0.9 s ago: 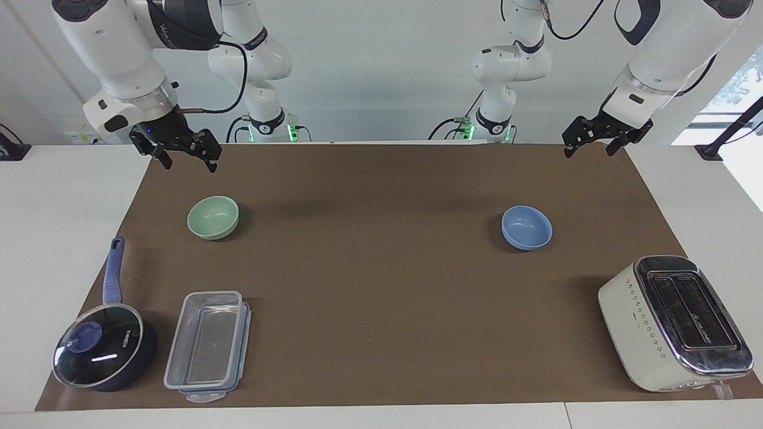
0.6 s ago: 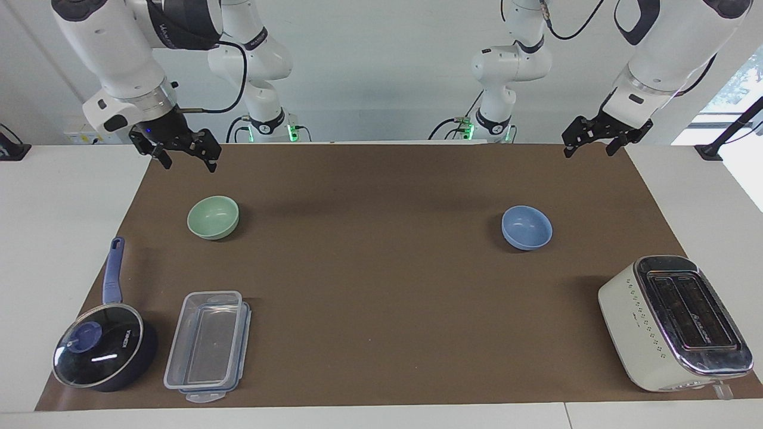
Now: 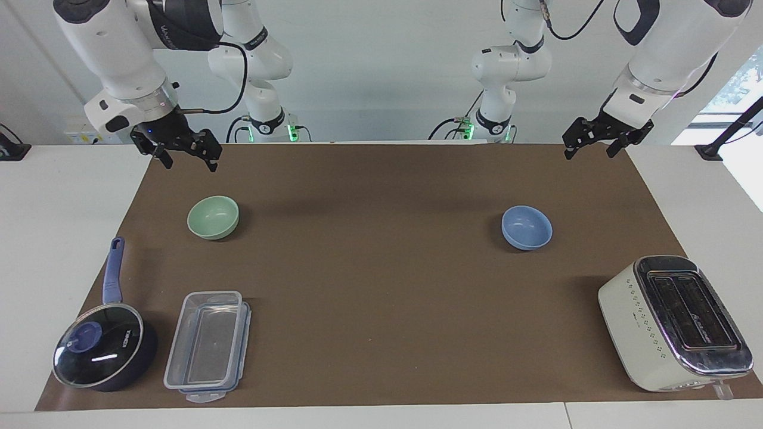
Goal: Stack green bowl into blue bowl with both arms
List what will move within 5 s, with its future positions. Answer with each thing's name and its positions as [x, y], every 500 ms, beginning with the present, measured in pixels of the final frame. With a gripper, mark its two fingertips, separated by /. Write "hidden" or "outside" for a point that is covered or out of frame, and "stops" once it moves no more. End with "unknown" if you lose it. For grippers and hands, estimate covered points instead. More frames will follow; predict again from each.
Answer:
green bowl: [213, 218] [213, 218] [213, 218] [213, 218] [213, 218] [213, 218] [212, 214] [209, 204] [257, 204] [329, 203] [377, 206]
blue bowl: [527, 228] [527, 228] [527, 228] [527, 228] [525, 227] [517, 225] [427, 219] [396, 217] stops
robot's left gripper: [572, 155]/[611, 153] [560, 194]/[596, 192] [540, 225]/[570, 226] [538, 227]/[565, 228] [543, 229]/[552, 230] [542, 228]/[544, 228] [447, 223]/[449, 223] [417, 220]/[419, 220] [408, 218]/[430, 220] [493, 207]/[528, 206] [570, 177]/[607, 177]
robot's right gripper: [171, 165]/[212, 169] [176, 174]/[216, 177] [181, 190]/[217, 193] [169, 206]/[203, 206] [170, 218]/[202, 218] [180, 221]/[199, 221] [191, 217]/[193, 217] [182, 207]/[184, 207] [231, 207]/[233, 207] [302, 208]/[303, 207] [358, 215]/[360, 215]

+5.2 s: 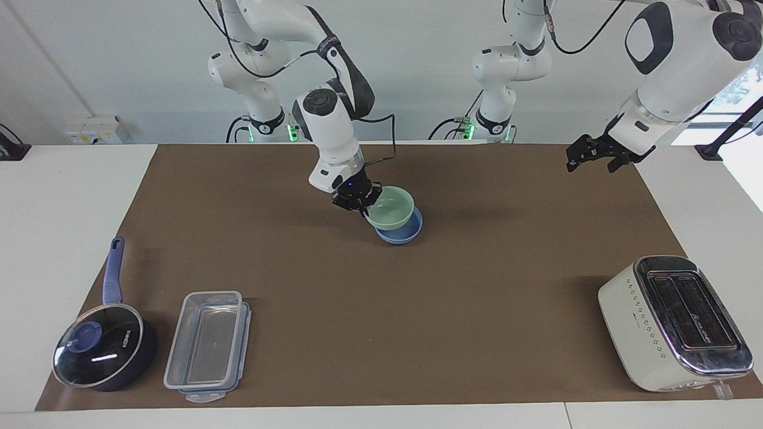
robot's left gripper: [574, 168]/[612, 168] [572, 169]/[612, 170] [572, 172]/[612, 173] [572, 172]/[612, 174] [571, 172]/[612, 174] [571, 171]/[612, 173] [567, 170]/[607, 172] [567, 162]/[608, 164] [564, 155]/[604, 157] stops
robot's right gripper: [365, 216]/[366, 216] [378, 217]/[379, 217] [378, 218]/[380, 218] [377, 219]/[379, 219] [375, 220]/[380, 219] [331, 217]/[364, 211] [244, 207]/[280, 206] [195, 201]/[232, 205] [173, 197]/[214, 203] [171, 180]/[212, 186] [169, 176]/[210, 181]

